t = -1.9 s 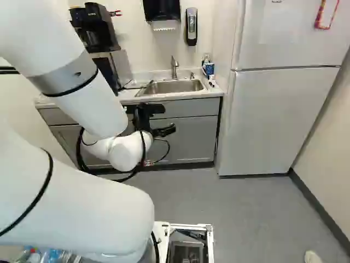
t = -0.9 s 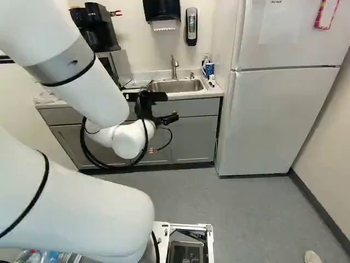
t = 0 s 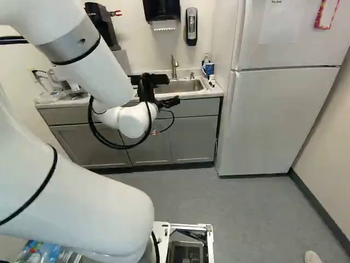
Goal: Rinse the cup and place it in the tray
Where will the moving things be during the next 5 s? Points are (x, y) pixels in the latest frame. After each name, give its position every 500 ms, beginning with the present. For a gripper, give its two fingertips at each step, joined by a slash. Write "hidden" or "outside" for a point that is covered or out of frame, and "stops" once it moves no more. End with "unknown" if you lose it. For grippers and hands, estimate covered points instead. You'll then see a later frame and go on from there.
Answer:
black two-finger gripper: (151, 101)/(179, 99) (151, 92)/(179, 90) (151, 85)/(178, 84) (151, 79)/(178, 77) (149, 74)/(177, 72) (148, 70)/(175, 68) (147, 65)/(174, 63) (146, 58)/(173, 56) (144, 51)/(172, 50) (144, 47)/(171, 46) (143, 44)/(171, 44)

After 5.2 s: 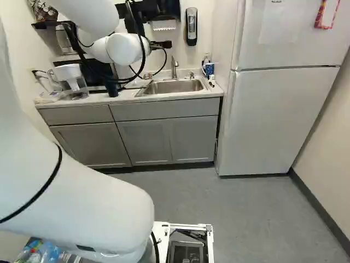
metal faucet handle: (173, 59) (173, 59) (172, 58) (171, 58) (173, 59) (182, 59) (189, 60) (190, 60) (187, 61) stops

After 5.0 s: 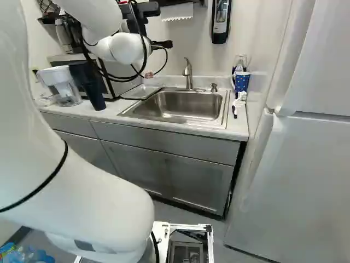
black two-finger gripper: (145, 44)/(172, 44) (150, 44)/(175, 44) (155, 47)/(179, 47) (161, 51)/(182, 52) (164, 54)/(184, 55) (167, 56)/(187, 58) (168, 57)/(187, 58) (169, 57)/(188, 58) (170, 55)/(188, 56) stops

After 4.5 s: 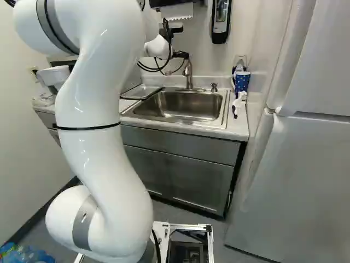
black two-finger gripper: (170, 54)/(188, 55) (171, 54)/(189, 55) (172, 53)/(189, 54) (170, 53)/(188, 54) (164, 54)/(183, 55) (158, 57)/(180, 58) (155, 63)/(178, 65) (154, 71)/(179, 73) (157, 81)/(184, 83) (160, 86)/(187, 88) (159, 86)/(186, 88)

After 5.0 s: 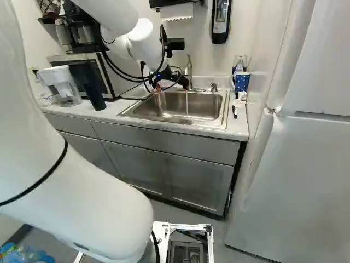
black two-finger gripper: (159, 86)/(186, 88) (151, 82)/(178, 83) (142, 78)/(170, 78) (133, 73)/(161, 73) (122, 66)/(151, 66) (111, 61)/(141, 60) (102, 61)/(132, 60) (91, 62)/(122, 60) (81, 64)/(112, 62) (73, 66)/(105, 63) (73, 72)/(106, 69)

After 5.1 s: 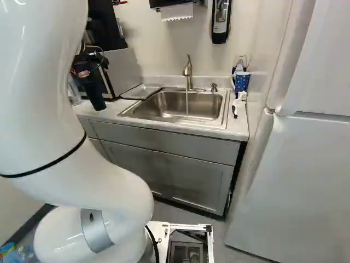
black two-finger gripper: (74, 73)/(106, 70) (76, 78)/(107, 75) (76, 83)/(107, 81) (77, 87)/(107, 83) (78, 89)/(108, 85) (80, 90)/(109, 86) (81, 91)/(109, 88) (81, 92)/(109, 89) (83, 94)/(110, 92) (84, 96)/(110, 94) (85, 96)/(111, 95)

